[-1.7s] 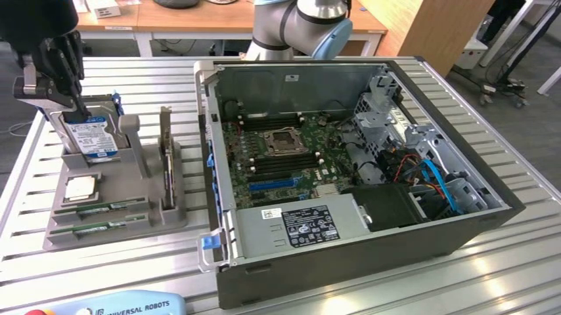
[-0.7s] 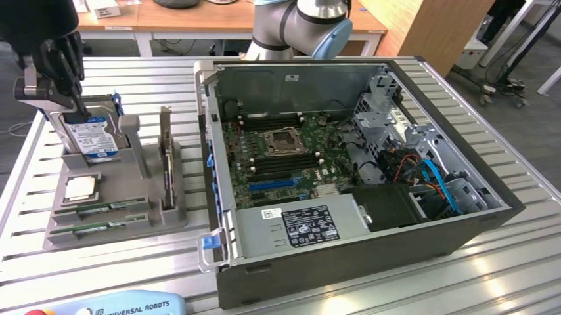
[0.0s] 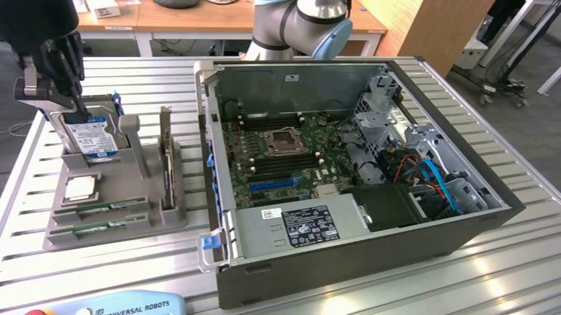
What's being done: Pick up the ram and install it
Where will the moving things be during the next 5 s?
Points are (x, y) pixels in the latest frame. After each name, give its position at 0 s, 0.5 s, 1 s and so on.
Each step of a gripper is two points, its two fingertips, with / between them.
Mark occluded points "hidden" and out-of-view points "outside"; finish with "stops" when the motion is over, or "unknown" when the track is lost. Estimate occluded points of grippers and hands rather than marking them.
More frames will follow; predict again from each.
gripper: (79, 120)/(79, 120) (79, 120)/(79, 120) (80, 117)/(78, 123) (81, 113)/(76, 127) (82, 114)/(77, 128) (83, 118)/(79, 131) (85, 122)/(81, 136) (87, 126)/(83, 139) (89, 129)/(85, 143) stops

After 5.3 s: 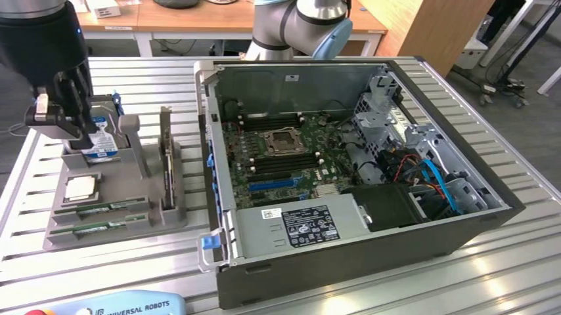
gripper: (88, 132)/(84, 146) (87, 134)/(82, 148) (86, 136)/(82, 151) (86, 137)/(81, 151) (86, 137)/(81, 151) (87, 140)/(83, 154) (89, 143)/(84, 157) (91, 146)/(86, 160) (92, 150)/(88, 164) (94, 154)/(91, 168) (96, 157)/(92, 172)

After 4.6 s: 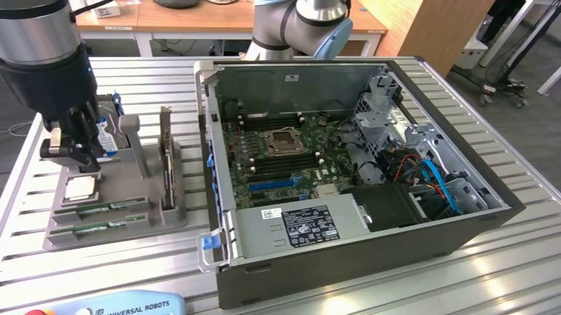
gripper: (95, 155)/(91, 169) (96, 158)/(93, 172) (98, 161)/(94, 175) (99, 164)/(95, 178) (100, 166)/(97, 180) (101, 168)/(98, 182) (101, 168)/(98, 182) (101, 171)/(98, 185) (100, 174)/(97, 188) (100, 177)/(96, 192) (100, 179)/(96, 194)

